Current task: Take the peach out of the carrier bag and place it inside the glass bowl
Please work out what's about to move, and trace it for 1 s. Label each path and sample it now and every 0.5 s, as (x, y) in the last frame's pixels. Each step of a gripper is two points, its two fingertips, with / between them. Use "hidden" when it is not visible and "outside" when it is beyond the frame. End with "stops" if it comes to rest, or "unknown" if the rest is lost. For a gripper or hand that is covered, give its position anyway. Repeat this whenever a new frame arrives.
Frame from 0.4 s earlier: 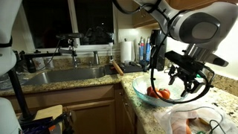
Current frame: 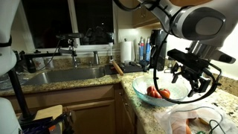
gripper: (188, 96)/(174, 83) (198, 95)/(181, 82) (203, 97)/(184, 84)

